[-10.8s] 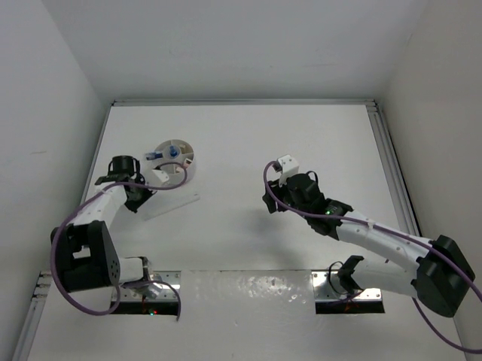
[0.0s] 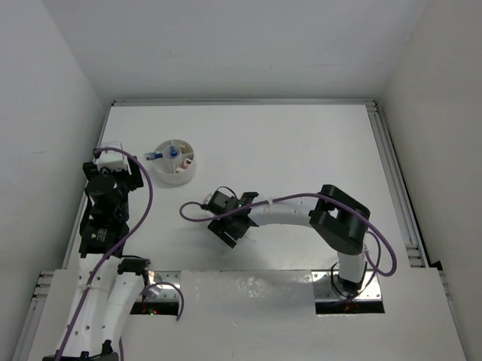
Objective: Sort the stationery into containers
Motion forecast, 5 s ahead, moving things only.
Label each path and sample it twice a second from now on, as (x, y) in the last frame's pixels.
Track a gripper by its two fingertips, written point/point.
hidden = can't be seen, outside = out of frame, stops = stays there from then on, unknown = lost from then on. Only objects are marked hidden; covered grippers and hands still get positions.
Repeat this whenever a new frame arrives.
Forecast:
robot's left gripper: (107, 167)/(132, 164) (105, 166)/(131, 163) (105, 166)/(131, 163) (105, 166)/(131, 163) (106, 166)/(132, 163) (106, 166)/(132, 163) (106, 166)/(132, 163) (106, 166)/(132, 163) (106, 166)/(132, 163) (106, 166)/(132, 163) (141, 167)/(165, 175)
robot's right gripper: (231, 242)/(242, 227) (225, 234)/(232, 221) (225, 234)/(229, 226) (225, 233)/(229, 227) (226, 233)/(228, 231) (230, 241)/(237, 229) (236, 243)/(242, 233) (235, 238)/(239, 233) (236, 235)/(237, 233) (236, 233)/(237, 231) (230, 229)/(240, 221)

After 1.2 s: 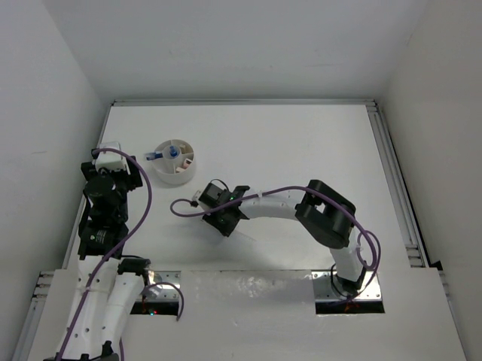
robot's left gripper: (105, 166)/(131, 163) (105, 166)/(131, 163) (106, 166)/(132, 163) (106, 166)/(132, 163) (106, 166)/(132, 163) (106, 166)/(132, 163) (106, 166)/(132, 163) (109, 165)/(135, 163) (161, 176)/(178, 187) (201, 218)/(195, 242) (227, 218)/(218, 234)
robot's right gripper: (225, 233)/(228, 227) (225, 233)/(229, 227) (227, 234)/(229, 231) (235, 243)/(241, 232) (235, 241)/(241, 232) (235, 238)/(239, 233) (236, 234)/(237, 233) (233, 232)/(237, 227) (240, 230)/(250, 223) (256, 228)/(269, 222) (273, 222)/(286, 217)

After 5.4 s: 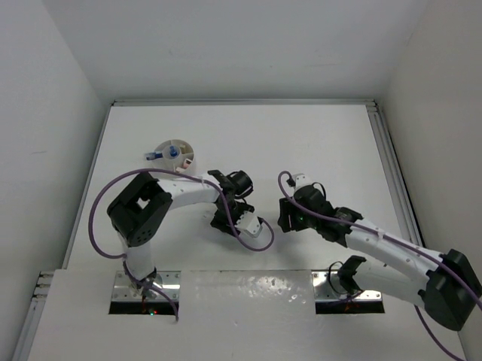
clear plastic ruler: (230, 229) (231, 228) (232, 227) (233, 226) (235, 225) (236, 223) (236, 220) (236, 223) (234, 228) (232, 233) (232, 233)
robot's left gripper: (233, 219)/(224, 232) (229, 224)/(222, 238) (228, 229)/(225, 237) (235, 227)/(234, 230) (236, 217)/(234, 232) (235, 217)/(233, 232) (237, 217)/(236, 227) (237, 219)/(237, 226) (231, 229)/(230, 232) (232, 222)/(232, 239) (238, 226)/(240, 241)

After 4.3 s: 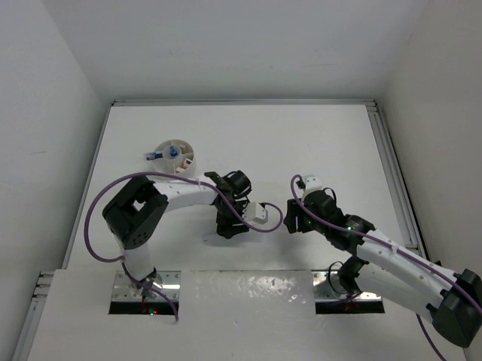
clear plastic ruler: (232, 233) (232, 233) (232, 233) (232, 233) (232, 233) (230, 236) (229, 238) (229, 238) (230, 239) (231, 241) (230, 248)
robot's left gripper: (231, 224)/(229, 238) (235, 225)/(238, 241) (237, 222)/(241, 238) (241, 226)/(244, 237) (242, 227)/(244, 234) (235, 233)/(236, 235) (221, 206)/(223, 209) (158, 168)/(175, 170) (117, 164)/(137, 160) (123, 161)/(143, 158) (130, 170)/(150, 167)
robot's right gripper: (285, 220)/(299, 216) (285, 222)/(299, 218) (285, 221)/(300, 217) (287, 222)/(301, 218) (288, 222)/(303, 218) (288, 222)/(303, 218) (273, 224)/(280, 221) (227, 241)/(235, 220) (218, 250)/(218, 234) (225, 229)/(227, 224) (232, 241)/(238, 223)

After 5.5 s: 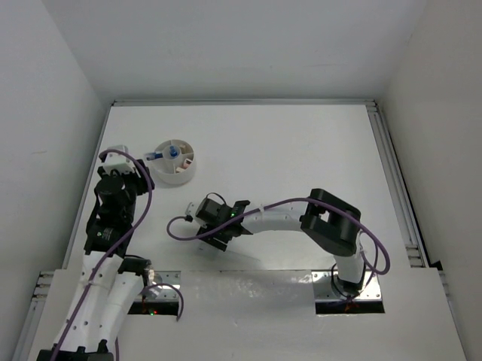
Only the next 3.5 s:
clear plastic ruler: (229, 256) (229, 256) (230, 256) (232, 255) (235, 252) (236, 252) stops
robot's right gripper: (218, 243)/(226, 226) (213, 258)/(219, 240) (215, 263)/(219, 244) (218, 267)/(221, 248) (221, 241)/(226, 232) (228, 235)/(236, 224) (229, 248)/(238, 236) (232, 248)/(242, 236)

